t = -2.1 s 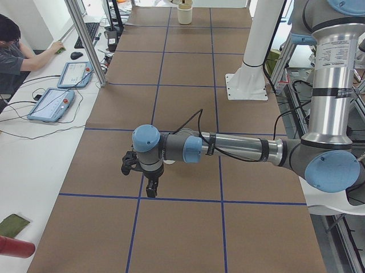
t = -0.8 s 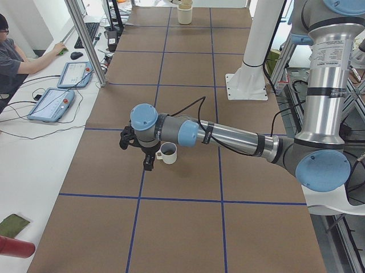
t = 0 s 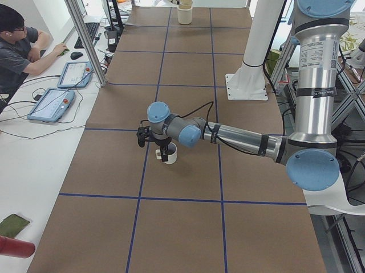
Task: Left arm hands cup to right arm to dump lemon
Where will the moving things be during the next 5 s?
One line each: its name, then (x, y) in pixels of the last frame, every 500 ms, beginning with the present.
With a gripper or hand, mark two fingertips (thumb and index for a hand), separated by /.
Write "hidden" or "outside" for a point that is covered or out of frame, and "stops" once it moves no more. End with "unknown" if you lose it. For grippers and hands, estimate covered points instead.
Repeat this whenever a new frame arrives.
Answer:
white mug: (168, 154) (168, 154) (168, 154) (168, 154) (162, 133) (150, 101) (145, 85) (143, 74) (141, 63) (145, 59) (150, 58)
hand on the left: (63, 46)/(67, 48) (63, 46)/(67, 48) (63, 46)/(67, 48) (62, 46)/(66, 48) (32, 27)/(30, 24) (16, 26)/(12, 23) (14, 26)/(10, 21) (17, 26)/(13, 19) (21, 26)/(17, 17) (23, 27)/(19, 16) (25, 27)/(21, 17)
hand on the right: (30, 56)/(31, 61) (35, 55)/(34, 60) (39, 55)/(38, 59) (42, 54)/(40, 58) (45, 56)/(46, 61) (45, 55)/(44, 61) (45, 55)/(44, 61) (45, 55)/(44, 61) (45, 55)/(44, 61) (44, 54)/(43, 59) (42, 51)/(41, 56)
robot's left gripper: (165, 159)/(164, 143) (168, 161)/(167, 146) (168, 166)/(168, 151) (169, 160)/(169, 158) (165, 140)/(165, 139) (153, 106)/(153, 105) (141, 79)/(140, 79) (135, 74)/(135, 74) (143, 63)/(143, 63) (148, 57)/(148, 57) (154, 57)/(154, 57)
robot's right gripper: (177, 5)/(176, 1) (177, 4)/(175, 0) (177, 4)/(175, 0) (176, 4)/outside (173, 2)/outside (164, 5)/(160, 1) (157, 19)/(152, 14) (155, 29)/(149, 23) (159, 36)/(152, 31) (166, 45)/(158, 40) (170, 50)/(161, 46)

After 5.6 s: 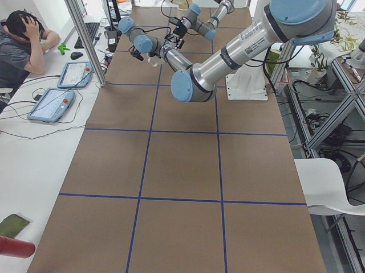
white mug: (156, 57) (159, 56) (161, 55) (162, 54) (163, 53) (164, 52) (164, 52) (164, 52) (164, 52) (164, 52) (163, 46)
robot's left gripper: (161, 57)/(160, 57) (165, 56)/(164, 56) (167, 55)/(166, 55) (167, 54)/(167, 53) (168, 53)/(168, 52) (169, 53)/(168, 52) (169, 53)/(169, 52) (169, 53)/(169, 52) (170, 53)/(168, 51) (172, 54)/(164, 48) (164, 53)/(155, 46)

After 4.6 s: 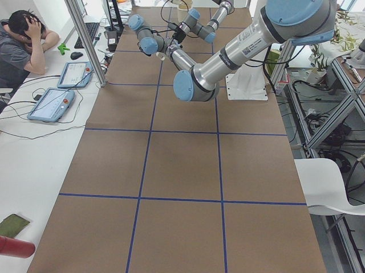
white mug: (164, 52) (163, 45) (164, 30) (167, 11) (171, 3) (175, 2) stops
hand on the left: (28, 28)/(26, 18) (27, 27)/(24, 16) (28, 27)/(25, 16) (29, 27)/(26, 17) (29, 27)/(27, 18) (29, 27)/(27, 18) (29, 27)/(27, 18) (28, 27)/(25, 17) (26, 28)/(24, 17) (32, 26)/(33, 18) (50, 35)/(53, 33)
robot's left gripper: (171, 54)/(163, 48) (163, 53)/(154, 46) (159, 55)/(150, 48) (158, 57)/(149, 50) (158, 57)/(148, 49) (157, 55)/(148, 48) (156, 54)/(147, 46) (155, 52)/(146, 45) (154, 51)/(145, 43) (153, 48)/(144, 40) (152, 46)/(143, 37)
robot's right gripper: (168, 57)/(161, 52) (168, 56)/(162, 50) (161, 36)/(158, 31) (165, 15)/(163, 11) (172, 8)/(171, 4) (177, 6)/(176, 5) (180, 4)/(180, 7) (181, 0)/(182, 6) outside/(183, 5) outside/(185, 5) outside/(185, 3)

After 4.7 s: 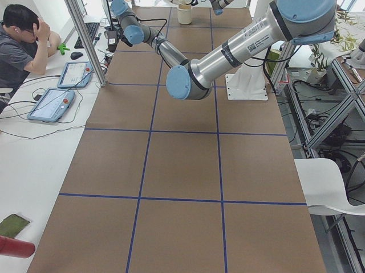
hand on the left: (35, 25)/(38, 18) (62, 43)/(66, 44) (65, 45)/(70, 47) stops
robot's left gripper: (153, 47)/(144, 39) (151, 44)/(141, 36) (148, 42)/(139, 32) (148, 39)/(138, 29) (148, 38)/(138, 28) (148, 38)/(138, 28) (148, 38)/(139, 28) (148, 39)/(139, 29) (148, 41)/(139, 32) (147, 46)/(138, 36) (145, 51)/(137, 41)
robot's right gripper: outside/(185, 4) outside/(184, 2) outside/(184, 0) outside outside outside outside outside/(185, 1) outside/(185, 3) outside/(180, 3) (169, 1)/(168, 1)

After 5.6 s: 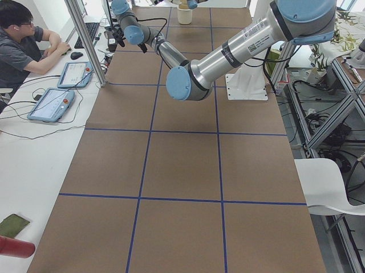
white mug: (150, 1) (147, 8) (150, 15) (156, 21) (163, 28) (164, 32) (164, 37) (164, 41) stops
hand on the right: (44, 52)/(42, 57) (44, 52)/(42, 57) (43, 52)/(41, 58) (41, 53)/(39, 58) (38, 53)/(37, 59) (35, 54)/(33, 59) (31, 56)/(28, 60) (27, 57)/(23, 61) (29, 58)/(26, 63) (30, 58)/(29, 64) (30, 58)/(30, 63)
robot's left gripper: (145, 52)/(137, 42) (145, 52)/(137, 42) (146, 52)/(138, 41) (149, 49)/(141, 39) (154, 47)/(147, 36) (155, 48)/(148, 37) (156, 53)/(149, 42) (159, 53)/(152, 41) (163, 53)/(157, 41) (168, 52)/(162, 41) (168, 52)/(164, 43)
robot's right gripper: (153, 3)/outside (146, 15)/(144, 8) (151, 25)/(148, 16) (155, 33)/(152, 24) (159, 41)/(155, 32) (163, 46)/(158, 37) (165, 52)/(160, 43) stops

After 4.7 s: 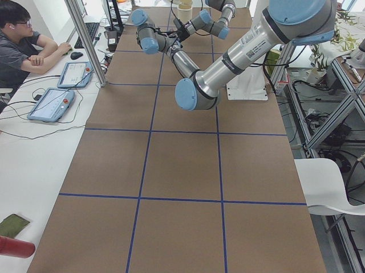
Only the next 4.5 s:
hand on the left: (67, 45)/(72, 47) (67, 45)/(72, 47) (67, 45)/(72, 48) (67, 45)/(72, 48) (67, 46)/(72, 48) (67, 46)/(72, 48) (67, 46)/(72, 48) (67, 46)/(72, 48) (56, 39)/(60, 39) (35, 27)/(37, 22)
robot's left gripper: (168, 52)/(163, 42) (168, 51)/(165, 44) (168, 50)/(166, 45) (169, 50)/(166, 45) (168, 48)/(167, 45) (168, 48)/(167, 45) (168, 47)/(167, 46) (166, 47)/(166, 46) (155, 47)/(155, 46) (142, 48)/(142, 47)

